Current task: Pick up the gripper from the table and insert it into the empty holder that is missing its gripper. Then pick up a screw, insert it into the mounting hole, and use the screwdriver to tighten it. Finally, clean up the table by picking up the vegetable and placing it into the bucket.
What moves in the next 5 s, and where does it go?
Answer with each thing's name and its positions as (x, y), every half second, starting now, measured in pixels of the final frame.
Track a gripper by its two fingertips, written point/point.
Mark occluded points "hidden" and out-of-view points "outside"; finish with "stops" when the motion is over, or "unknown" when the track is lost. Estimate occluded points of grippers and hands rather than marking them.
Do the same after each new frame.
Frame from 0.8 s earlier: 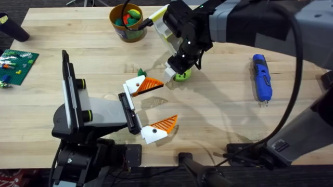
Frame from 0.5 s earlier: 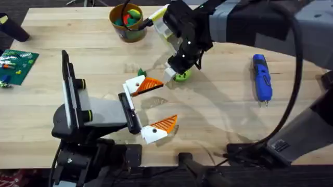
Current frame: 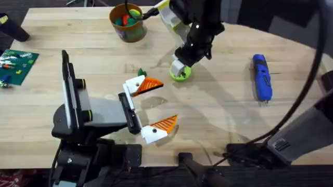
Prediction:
small metal screw: (184, 76) (184, 76) (184, 76) (184, 76) (184, 76) (184, 76) (184, 76) (184, 76) (184, 76) (185, 70) (191, 49)
robot's right gripper: (180, 72)/(191, 62) (182, 73)/(193, 63) (181, 77)/(192, 67) (181, 78)/(191, 69) (180, 78)/(190, 68) (182, 75)/(189, 70) (183, 76)/(186, 72) (184, 75)/(185, 74) (185, 74)/(185, 74) (186, 68)/(186, 68) (186, 44)/(186, 44)

